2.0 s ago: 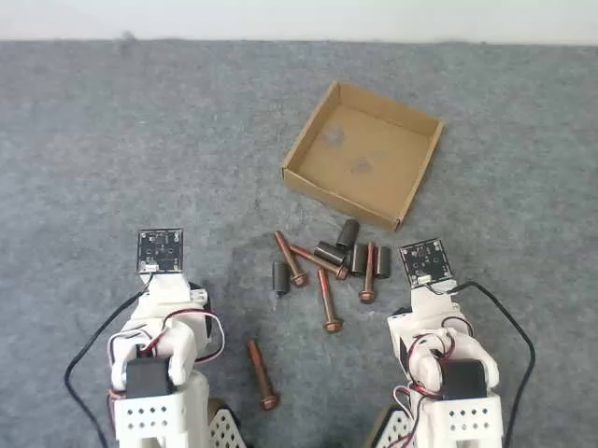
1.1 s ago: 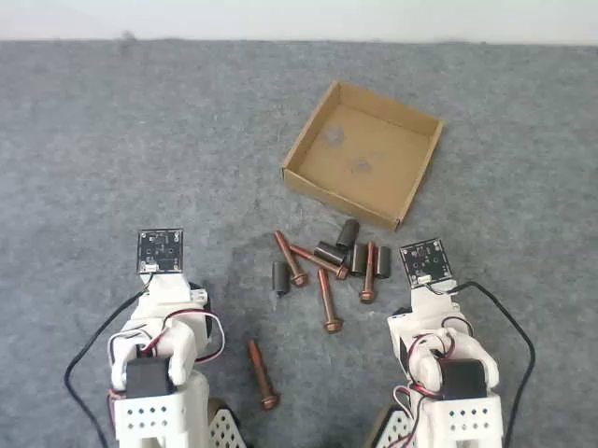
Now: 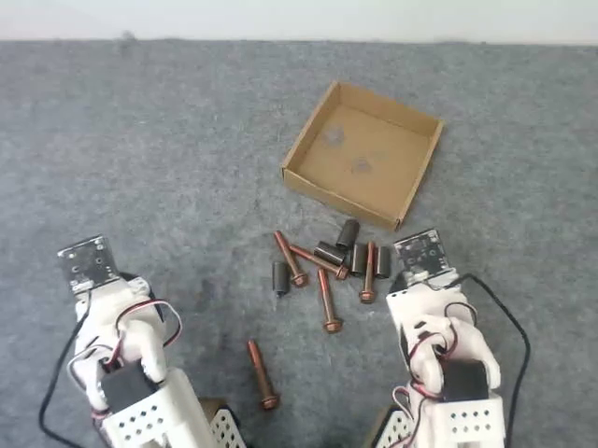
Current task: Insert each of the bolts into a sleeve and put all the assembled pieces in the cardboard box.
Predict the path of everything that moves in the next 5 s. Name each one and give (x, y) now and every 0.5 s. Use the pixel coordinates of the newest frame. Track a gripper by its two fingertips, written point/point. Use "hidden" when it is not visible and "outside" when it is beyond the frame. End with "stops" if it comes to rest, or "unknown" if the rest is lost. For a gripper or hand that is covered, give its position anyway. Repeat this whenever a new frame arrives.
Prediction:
copper bolt: (263, 376) (263, 376) (263, 376) (263, 376) hidden hidden hidden (256, 303) stops
left gripper: (121, 283)/(127, 281) (102, 290)/(108, 287) (91, 293)/(97, 289) stops
right gripper: (402, 273)/(408, 272) (349, 284)/(355, 280) (308, 313)/(315, 303) (269, 371)/(278, 351) (263, 385)/(266, 374) (276, 363)/(279, 354) (275, 327)/(279, 318) (266, 312)/(274, 299) (299, 294)/(312, 282) (363, 264)/(382, 259) (376, 260)/(396, 256)

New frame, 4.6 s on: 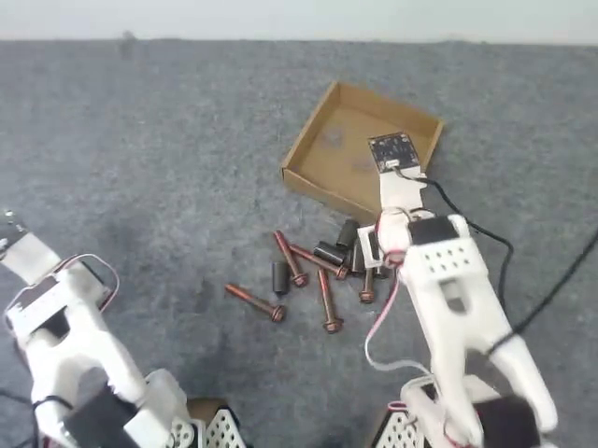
left gripper: (87, 294)/(93, 290) (87, 294)/(93, 290) (87, 294)/(93, 290) (87, 294)/(93, 290) (87, 294)/(93, 290) (87, 294)/(93, 290) (87, 294)/(93, 290) (145, 291)/(147, 299) (217, 288)/(215, 309) (260, 289)/(256, 315) (263, 292)/(261, 313)
right gripper: (376, 258)/(396, 254) (376, 260)/(396, 256) (376, 263)/(396, 259) (376, 265)/(396, 260) (377, 266)/(395, 260) (377, 265)/(394, 260) (379, 263)/(395, 258) (392, 254)/(408, 251) (409, 244)/(425, 242) (420, 237)/(436, 235) (421, 236)/(437, 234)

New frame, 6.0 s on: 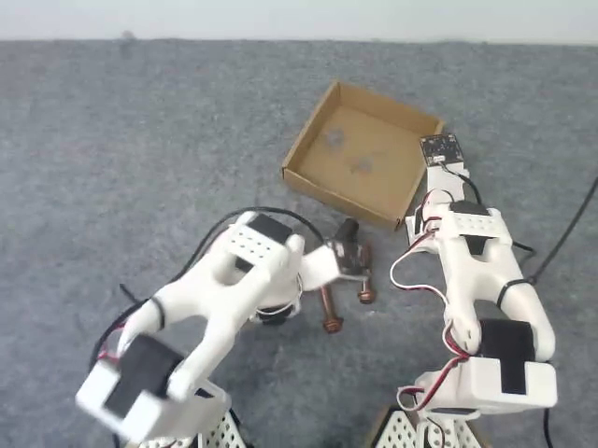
black sleeve: hidden hidden hidden hidden hidden (401, 101) (359, 151) (342, 192) (332, 213) (320, 226) (310, 236)
left gripper: (265, 296)/(269, 305) (250, 270)/(257, 276) (208, 255)/(218, 258) (199, 251)/(210, 252) (199, 249)/(209, 251) (198, 246)/(208, 248) (198, 243)/(208, 245) (198, 243)/(208, 245) (198, 238)/(208, 240) (198, 231)/(208, 233) (203, 221)/(214, 223)
right gripper: (421, 235)/(437, 233) (424, 233)/(440, 233) (428, 229)/(444, 229) (421, 186)/(437, 187) (412, 134)/(428, 134) (393, 102)/(409, 102) (350, 153)/(367, 151) (333, 195)/(350, 191) (324, 217)/(341, 212) (313, 231)/(329, 224) (304, 242)/(319, 233)

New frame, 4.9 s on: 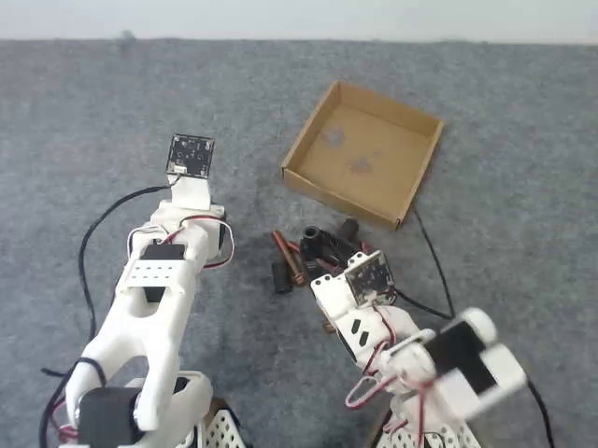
copper bolt: hidden hidden (264, 175) (274, 177) (281, 188) (288, 201) (294, 216) (312, 228) (313, 227) (317, 226) (322, 224)
left gripper: (198, 225)/(208, 227) (223, 204)/(234, 206) (249, 182)/(261, 185) (267, 177)/(279, 180) (275, 188)/(287, 191) (282, 201)/(294, 205) (288, 215)/(300, 219) (295, 220)/(316, 233) (286, 222)/(308, 241) (242, 230)/(259, 242) (198, 237)/(209, 242)
right gripper: (305, 242)/(320, 233) (301, 242)/(316, 233) (298, 243)/(313, 233) (294, 243)/(309, 233) (293, 243)/(308, 233) (294, 242)/(309, 233) (297, 240)/(312, 232) (306, 240)/(321, 232) (306, 239)/(322, 232) (310, 237)/(326, 230) (314, 234)/(330, 228)

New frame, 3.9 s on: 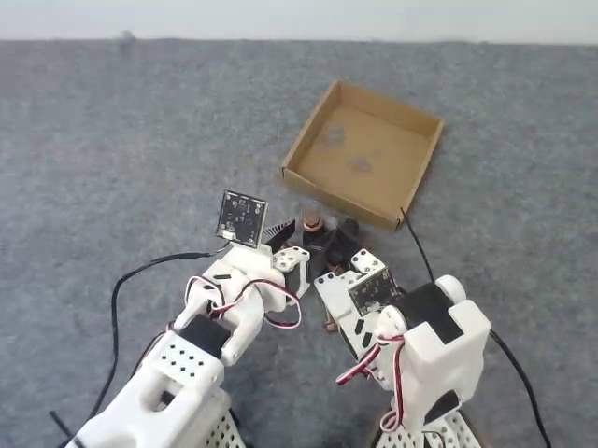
copper bolt: (312, 228) (316, 226) (321, 225) (325, 223) (328, 217) (351, 196) (377, 179) (386, 176) (391, 169) (392, 170) (384, 171)
black sleeve: (313, 236) (317, 234) (321, 232) (325, 230) (328, 221) (351, 198) (375, 178) hidden hidden (391, 166) (382, 166)
left gripper: (295, 220)/(318, 241) (251, 228)/(268, 241) (207, 236)/(219, 242) (163, 244)/(170, 243) (168, 264)/(175, 264) stops
right gripper: (306, 240)/(321, 232) (310, 237)/(325, 230) (314, 235)/(330, 228) (318, 232)/(334, 226) (320, 224)/(336, 217) (342, 200)/(359, 196) (368, 179)/(385, 175) (377, 171)/(393, 168) (381, 164)/(400, 161) (388, 162)/(409, 158) (408, 187)/(430, 186)

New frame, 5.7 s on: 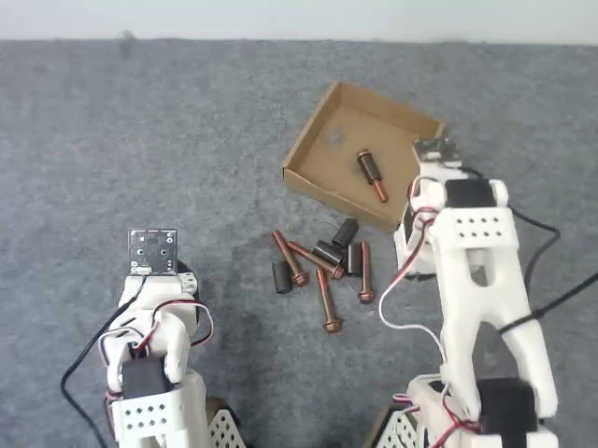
black sleeve: (345, 233) (345, 233) hidden hidden hidden (347, 232) (358, 241) (391, 261) (441, 287) (480, 291) hidden
black sleeve: (354, 260) (354, 260) (354, 260) (354, 260) (354, 260) (356, 260) (356, 263) (358, 271) stops
left gripper: (168, 264)/(175, 264) (168, 264)/(175, 264) (168, 264)/(175, 264) (168, 264)/(175, 264) (168, 264)/(175, 264) (168, 264)/(175, 264) (168, 264)/(175, 264) (168, 264)/(175, 264) (168, 260)/(174, 260) (167, 239)/(173, 239) (170, 219)/(176, 221)
right gripper: (410, 262)/(432, 259) (377, 278)/(398, 272) (350, 257)/(371, 252) (337, 248)/(358, 241) (333, 237)/(356, 236) (338, 232)/(359, 232) (350, 239)/(367, 237) (382, 257)/(398, 255) (433, 282)/(449, 283) (474, 282)/(490, 287) (476, 276)/(491, 281)

